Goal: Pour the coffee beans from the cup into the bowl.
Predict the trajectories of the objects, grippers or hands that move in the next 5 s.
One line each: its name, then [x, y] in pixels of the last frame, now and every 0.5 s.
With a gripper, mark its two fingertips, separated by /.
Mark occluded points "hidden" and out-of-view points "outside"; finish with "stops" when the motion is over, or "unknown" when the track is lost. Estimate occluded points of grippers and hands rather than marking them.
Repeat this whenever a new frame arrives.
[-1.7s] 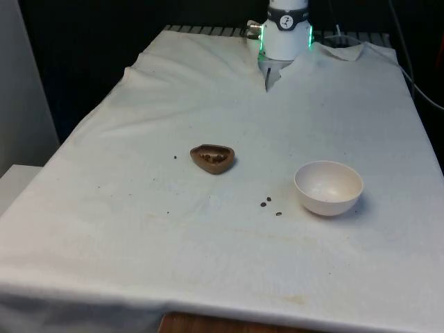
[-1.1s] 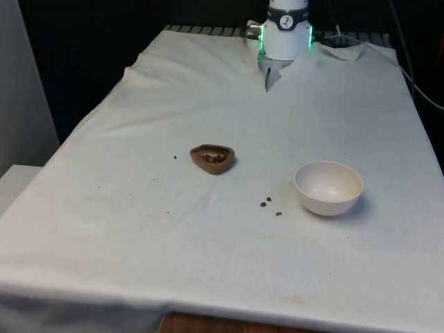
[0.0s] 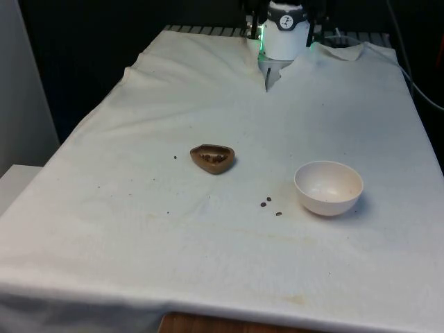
black robot gripper: [253, 38]/[308, 46] [249, 61]/[302, 70] [244, 84]/[295, 94] [238, 106]/[286, 117] [229, 122]/[276, 133] [223, 133]/[268, 145] [216, 144]/[260, 156] [211, 152]/[253, 165] [208, 156]/[251, 168] stops

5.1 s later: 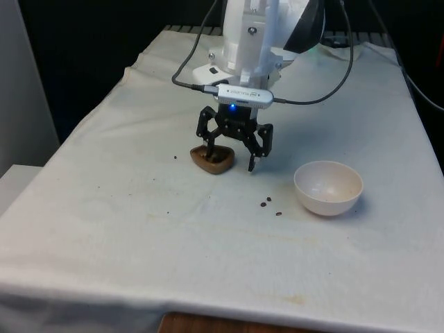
brown wooden cup: [213, 159] [213, 159] [214, 160] [216, 150] [220, 143] [229, 136] [241, 129] [258, 125] [277, 126] [295, 129] [316, 135]
coffee beans: [213, 158] [213, 159] [214, 159] [216, 150] [221, 143] [230, 136] [243, 129] [260, 125] [279, 126] [298, 129] [319, 135]
black robot gripper: [208, 157]/[250, 171] [220, 164]/[235, 169] [224, 162]/[234, 166] [227, 155]/[236, 158] [232, 148]/[241, 151] [241, 141]/[250, 144] [255, 135]/[265, 137] [272, 131]/[283, 133] [292, 131]/[303, 133] [311, 134]/[323, 135] [333, 139]/[344, 140]

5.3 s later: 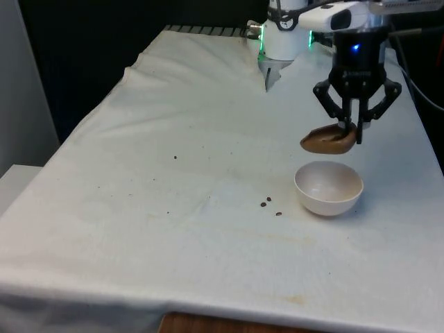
brown wooden cup: [330, 139] [347, 144] [351, 152] [350, 154] [350, 155] [345, 158] [342, 161] [342, 162] stops
coffee beans: [332, 139] [348, 144] [351, 152] [350, 153] [350, 153] hidden hidden hidden hidden hidden hidden
black robot gripper: [347, 143]/[359, 144] [364, 147]/[376, 147] [367, 154]/[380, 154] [366, 156]/[379, 154] [365, 156]/[378, 153] [361, 158]/[373, 154] [357, 159]/[369, 154] [356, 159]/[368, 153] [355, 159]/[366, 153] [354, 159]/[364, 151] [353, 157]/[363, 150]

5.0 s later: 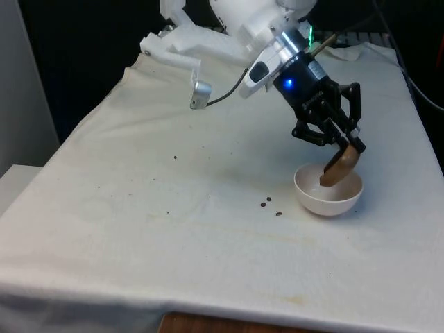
brown wooden cup: [340, 165] [343, 162] [340, 158] [340, 154] [343, 151] [345, 150] [345, 146] [346, 143] [346, 143] [348, 140] [351, 135]
black robot gripper: [353, 157]/[363, 150] [355, 151]/[364, 143] [352, 145]/[360, 137] [351, 140]/[358, 131] [354, 136]/[361, 127] [355, 135]/[361, 126] [355, 129]/[360, 120] [354, 126]/[360, 117] [355, 125]/[360, 116] [356, 123]/[361, 114] [359, 117]/[363, 107]

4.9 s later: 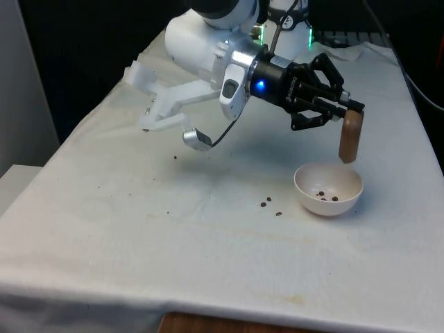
brown wooden cup: [351, 136] [351, 130] [350, 129] [349, 128] [349, 127] [348, 125] [347, 121] [346, 115] [344, 111] [341, 109] [336, 108]
black robot gripper: [359, 118]/[364, 108] [358, 111]/[362, 101] [357, 110]/[361, 101] [355, 110]/[360, 100] [356, 107]/[360, 97] [356, 105]/[360, 95] [355, 101]/[360, 92] [354, 96]/[359, 87] [353, 93]/[358, 84] [349, 91]/[355, 82] [345, 90]/[351, 82]

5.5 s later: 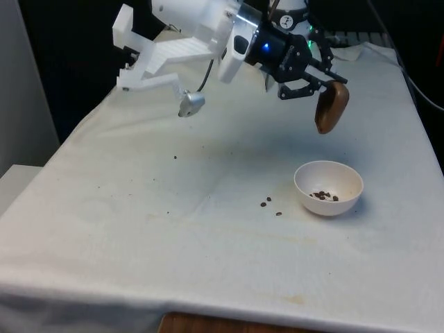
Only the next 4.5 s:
brown wooden cup: [332, 107] [323, 108] [312, 110] [298, 115] [284, 119] [271, 124] [264, 127] [256, 126] [250, 125] [244, 129]
black robot gripper: [341, 90]/[347, 82] [332, 93]/[338, 85] [321, 96]/[328, 89] [308, 101]/[315, 94] [294, 107]/[302, 101] [282, 112]/[291, 108] [274, 116]/[283, 112] [267, 116]/[276, 112] [260, 115]/[270, 111] [254, 119]/[264, 115]

